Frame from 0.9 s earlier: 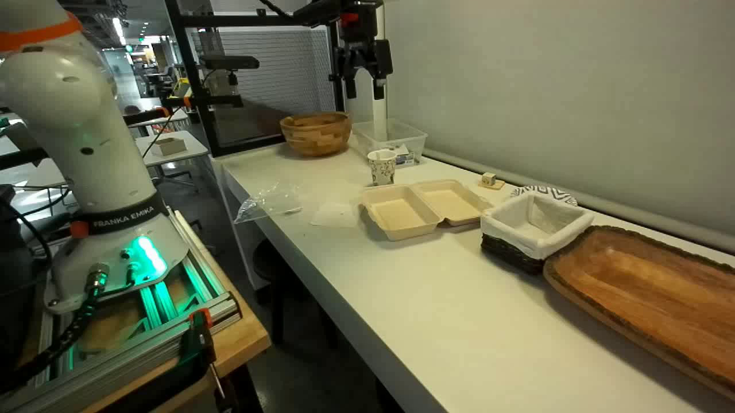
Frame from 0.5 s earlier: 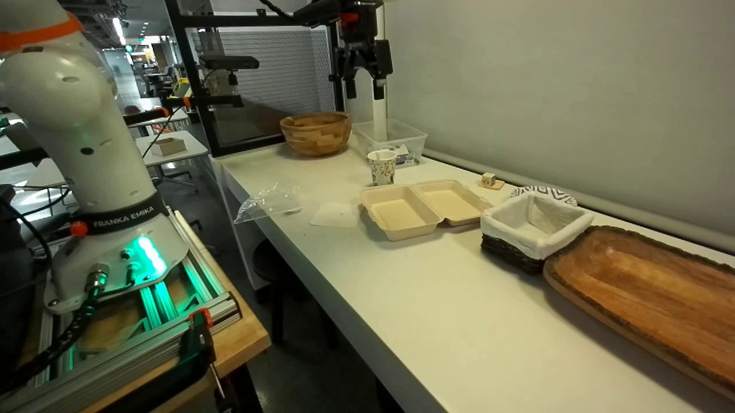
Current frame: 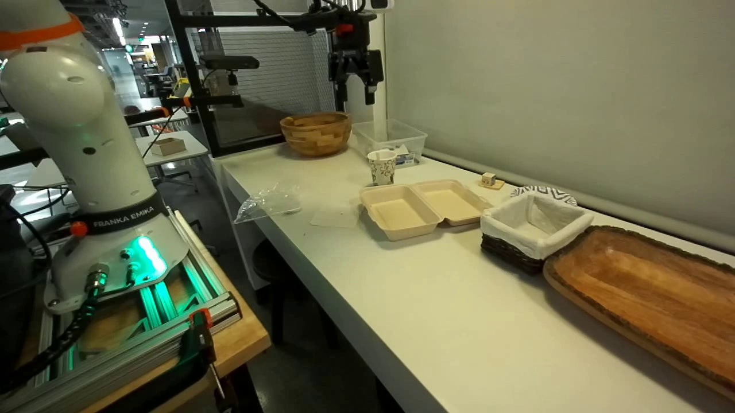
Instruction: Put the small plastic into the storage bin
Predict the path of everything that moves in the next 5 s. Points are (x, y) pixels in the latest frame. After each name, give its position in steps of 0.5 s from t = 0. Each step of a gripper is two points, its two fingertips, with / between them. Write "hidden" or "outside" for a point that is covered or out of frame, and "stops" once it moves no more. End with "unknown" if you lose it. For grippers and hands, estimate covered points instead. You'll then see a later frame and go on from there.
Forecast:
clear plastic bag: (270, 202) (270, 202) (270, 202) (270, 202) (269, 202) (267, 203) (265, 203) (280, 195) (308, 166) (335, 148) (363, 127)
gripper: (371, 104)/(345, 102) (331, 134)/(309, 125) (322, 147)/(301, 137) (312, 163)/(294, 151) (307, 181)/(292, 168) (294, 189)/(285, 180) (284, 184)/(283, 183) (296, 170)/(296, 170) (314, 136)/(314, 136) (318, 128)/(318, 128) (358, 96)/(358, 96)

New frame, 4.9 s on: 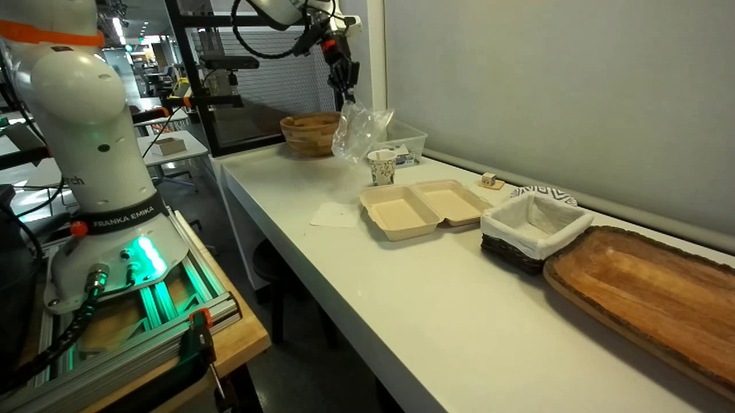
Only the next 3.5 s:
clear plastic bag: (358, 132) (391, 100) (398, 96) (410, 82) (405, 91) (398, 119) (394, 139) (394, 139)
gripper: (353, 102)/(353, 103) (378, 70)/(378, 70) (381, 70)/(380, 70) (396, 57)/(396, 57) (387, 70)/(387, 70) (383, 76)/(376, 84) (374, 43)/(355, 59) (344, 42)/(321, 51)

